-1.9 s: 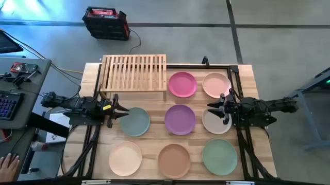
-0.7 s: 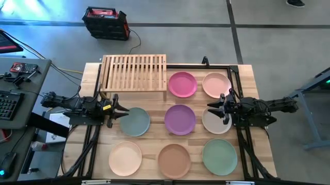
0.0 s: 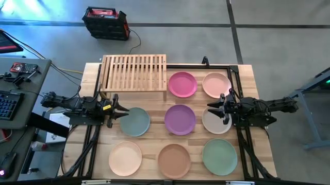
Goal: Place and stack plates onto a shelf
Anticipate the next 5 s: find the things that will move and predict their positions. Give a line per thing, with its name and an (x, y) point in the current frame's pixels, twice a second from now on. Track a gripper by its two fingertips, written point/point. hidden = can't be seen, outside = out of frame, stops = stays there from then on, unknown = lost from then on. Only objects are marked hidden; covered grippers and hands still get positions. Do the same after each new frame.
robot's left gripper: (129, 112)/(129, 114) (129, 112)/(129, 114) (129, 112)/(129, 114) (129, 109)/(128, 111) (129, 109)/(128, 111) (128, 107)/(128, 108) (124, 95)/(122, 96) (120, 86)/(119, 88) (127, 84)/(127, 85) (133, 84)/(134, 86) (134, 85)/(135, 87)
robot's right gripper: (208, 110)/(207, 105) (208, 110)/(207, 105) (208, 110)/(207, 105) (208, 110)/(207, 105) (208, 106)/(208, 103) (208, 106)/(208, 103) (219, 92)/(219, 87) (232, 78)/(234, 73) (228, 68)/(232, 62) (211, 70)/(214, 64) (197, 84)/(197, 78)

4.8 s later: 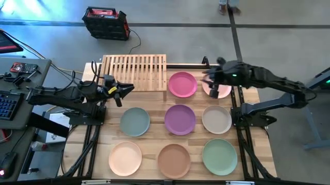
robot's right gripper: (200, 80)/(201, 74) (192, 90)/(192, 84) (188, 97)/(187, 92) (187, 98)/(187, 93) (193, 99)/(193, 95) (201, 95)/(202, 91) (205, 93)/(208, 90) (205, 93)/(208, 89) (204, 92)/(207, 88) (204, 93)/(208, 89) (206, 93)/(207, 92)

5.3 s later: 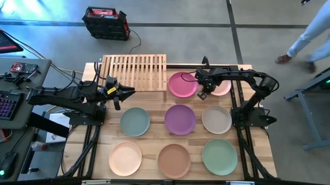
light pink plate: (217, 83) (216, 82) (213, 75) (198, 62) (182, 50) (166, 38) (155, 54) (151, 63) (151, 67) (150, 72) (150, 73)
robot's right gripper: (208, 93)/(208, 93) (208, 89)/(208, 89) (205, 79)/(205, 79) (198, 60)/(198, 60) (188, 48)/(188, 48) (170, 55)/(170, 55) (162, 69)/(162, 69) (160, 80)/(160, 80) (160, 84)/(160, 84) stops

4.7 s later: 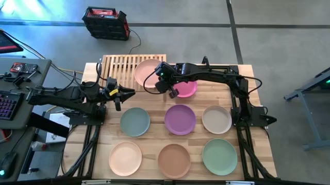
robot's left gripper: (135, 91)/(135, 93) (135, 91)/(135, 93) (137, 92)/(137, 94) (144, 100)/(145, 101) (148, 105)/(150, 105) (156, 108)/(157, 109) (159, 115)/(160, 115) (162, 117)/(164, 118) (164, 117)/(166, 118) (163, 113)/(165, 114) (163, 112)/(165, 113)
robot's right gripper: (160, 86)/(159, 84) (161, 83)/(159, 80) (168, 76)/(167, 73) (175, 81)/(175, 78) (178, 97)/(180, 94) (179, 104)/(180, 101) stops

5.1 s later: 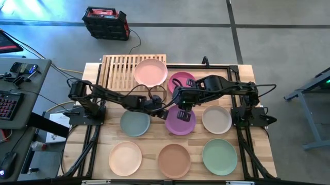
purple plate: (180, 120) (180, 120) (180, 119) (179, 122) (177, 124) (170, 124) (157, 121) (153, 107) (150, 94) (147, 80) (144, 76)
robot's left gripper: (163, 113)/(165, 113) (164, 114)/(166, 115) (165, 115)/(167, 116) (166, 116)/(166, 116) (167, 116)/(167, 116) (159, 113)/(159, 113) (146, 107)/(146, 107) (139, 98)/(139, 98) (136, 85)/(136, 85) (132, 71)/(132, 71) (128, 70)/(128, 70)
robot's right gripper: (179, 104)/(180, 101) (179, 105)/(180, 101) (179, 105)/(180, 101) (179, 105)/(180, 101) (179, 105)/(180, 101) (178, 100)/(179, 98) (175, 96)/(176, 94) (169, 87)/(172, 83) (160, 66)/(162, 62) (162, 46)/(165, 43) (161, 50)/(164, 47)

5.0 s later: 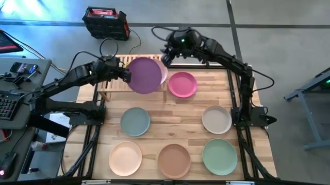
purple plate: (144, 76) (145, 77) (147, 78) (148, 77) (148, 77) (150, 77) (152, 76) (152, 68) (152, 60) (149, 68) (150, 69)
robot's left gripper: (128, 70)/(128, 70) (130, 71)/(130, 71) (132, 71)/(132, 71) (133, 70)/(133, 70) (133, 70)/(133, 71) (133, 71)/(135, 72) (131, 63)/(134, 65) stops
robot's right gripper: (161, 50)/(164, 47) (159, 66)/(162, 62) (160, 70)/(163, 66) (161, 70)/(162, 68) (162, 68)/(162, 68) (163, 68)/(163, 68) (166, 67)/(166, 67) (164, 51)/(164, 51) (165, 53)/(165, 53) (161, 60)/(161, 60) (163, 61)/(163, 61)

